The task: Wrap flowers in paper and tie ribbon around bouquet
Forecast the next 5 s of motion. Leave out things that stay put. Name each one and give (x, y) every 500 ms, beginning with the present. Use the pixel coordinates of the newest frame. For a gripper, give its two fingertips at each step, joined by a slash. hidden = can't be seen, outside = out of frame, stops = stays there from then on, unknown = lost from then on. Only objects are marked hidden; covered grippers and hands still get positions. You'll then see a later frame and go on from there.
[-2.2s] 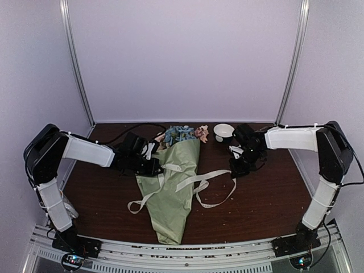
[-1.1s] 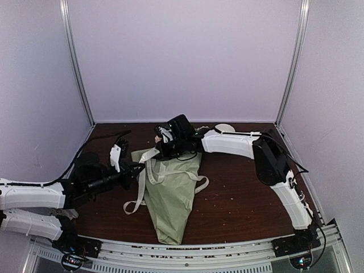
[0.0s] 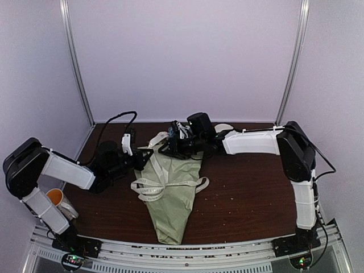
white printed ribbon: (162, 180) (163, 184) (164, 185) (164, 185) (164, 185) (167, 185) stops
robot's left gripper: (153, 151)/(153, 151) (159, 154)/(159, 154) (162, 157)/(162, 157) (162, 159)/(162, 159) (163, 158)/(163, 158) (154, 162)/(162, 168) (137, 177)/(146, 183) (135, 186)/(142, 190) (130, 183)/(138, 189) (128, 191)/(137, 199) (138, 185)/(143, 191)
robot's right gripper: (160, 151)/(164, 153) (162, 138)/(168, 141) (164, 144)/(171, 148) (162, 143)/(168, 149) (165, 158)/(167, 159) (181, 156)/(181, 156) (193, 155)/(193, 155) (194, 160)/(194, 160) (193, 163)/(193, 163) stops

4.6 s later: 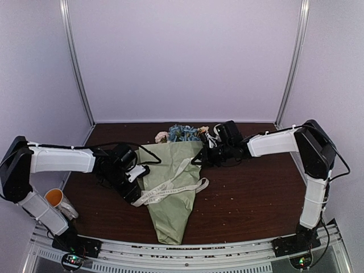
white printed ribbon: (169, 186) (169, 185) (164, 181) (158, 177) (159, 178) (163, 181) (167, 187) (171, 193) (174, 199) stops
robot's left gripper: (131, 192)/(140, 200) (140, 186)/(140, 186) (122, 162)/(122, 162) (115, 147)/(115, 147) (125, 133)/(125, 133) (143, 166)/(143, 166) (156, 203)/(156, 224) (147, 170)/(153, 177) (160, 184)/(166, 196) (147, 178)/(154, 190) (162, 165)/(166, 180)

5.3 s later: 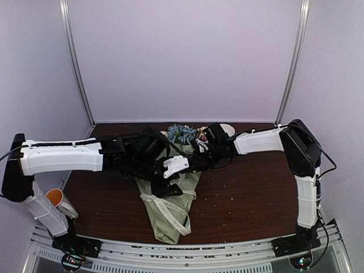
robot's left gripper: (178, 178)/(182, 194) (164, 184)/(167, 198) (162, 196)/(162, 196) (164, 180)/(164, 180) (164, 175)/(164, 175) (163, 172)/(163, 172) (163, 172)/(163, 172) (164, 173)/(164, 173) (165, 174)/(165, 174) (165, 174)/(165, 174) (162, 172)/(162, 172)
robot's right gripper: (187, 169)/(188, 169) (187, 169)/(188, 169) (185, 165)/(185, 165) (177, 174)/(177, 174) (179, 197)/(182, 196) (189, 185)/(194, 183) (188, 181)/(193, 180) (172, 185)/(175, 185) (173, 181)/(179, 183) (168, 179)/(174, 181) (176, 190)/(176, 190)

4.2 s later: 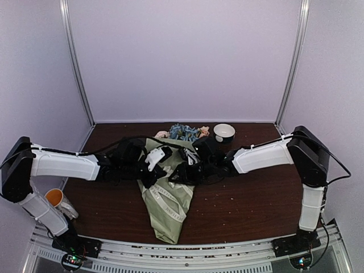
white printed ribbon: (170, 195) (170, 194) (170, 193) (169, 193) (169, 194) (169, 195) (169, 194) (167, 187) (169, 181) (157, 178) (151, 178)
robot's left gripper: (165, 174)/(165, 174) (165, 174)/(165, 174) (161, 174)/(163, 176) (151, 161)/(157, 169) (150, 167)/(157, 176) (154, 171)/(162, 179) (156, 176)/(156, 176) (118, 156)/(118, 156) (103, 171)/(103, 171) (106, 171)/(106, 171) (104, 162)/(115, 163)
robot's right gripper: (170, 180)/(176, 181) (170, 182)/(170, 182) (180, 193)/(180, 193) (186, 196)/(186, 196) (184, 199)/(184, 199) (183, 197)/(183, 197) (184, 197)/(184, 197) (201, 183)/(201, 183) (199, 160)/(199, 160) (158, 121)/(158, 121) (137, 126)/(137, 125)

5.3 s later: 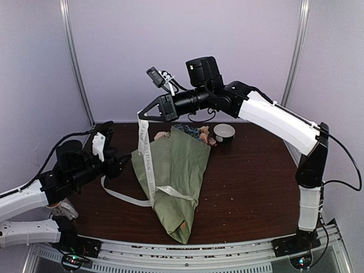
green paper-wrapped bouquet: (173, 176) (173, 176) (173, 176) (173, 176) (173, 176) (173, 176) (173, 176) (176, 172) (179, 166) (180, 162) (182, 161)
white printed ribbon: (149, 177) (151, 180) (154, 183) (155, 181) (156, 179) (159, 178) (160, 177) (165, 167) (168, 162) (169, 170) (174, 174)
robot's left gripper: (120, 149)/(131, 155) (86, 173)/(106, 169) (84, 192)/(103, 184) (95, 187)/(110, 181) (93, 188)/(111, 177) (98, 189)/(114, 180) (108, 185)/(108, 185) (94, 156)/(94, 156) (67, 158)/(67, 158) (64, 168)/(64, 168) (56, 174)/(56, 174)
robot's right gripper: (140, 117)/(140, 117) (156, 131)/(156, 131) (156, 135)/(156, 135) (161, 129)/(161, 129) (168, 128)/(168, 128) (169, 127)/(169, 127) (175, 121)/(175, 121) (181, 119)/(181, 119) (238, 128)/(238, 128) (259, 146)/(259, 146) (279, 162)/(279, 162)

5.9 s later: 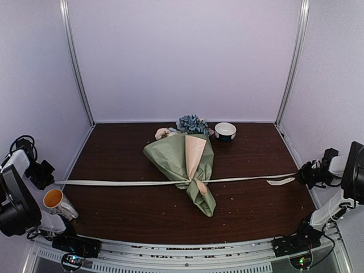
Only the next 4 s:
white printed ribbon: (182, 182) (178, 180) (177, 175) (185, 161) (183, 157) (188, 167) (201, 184) (199, 186) (199, 187)
robot's left gripper: (52, 181)/(52, 181) (54, 177)/(54, 177) (110, 96)/(110, 96) (150, 53)/(150, 53) (147, 41)/(147, 41) (148, 98)/(148, 98) (177, 195)/(174, 216) (169, 147)/(172, 168) (184, 146)/(185, 153)
robot's right gripper: (295, 175)/(295, 176) (293, 175)/(293, 175) (255, 158)/(265, 159) (182, 168)/(188, 157) (166, 174)/(170, 166) (176, 159)/(176, 159) (178, 149)/(178, 149) (180, 153)/(180, 153) (180, 154)/(181, 154)

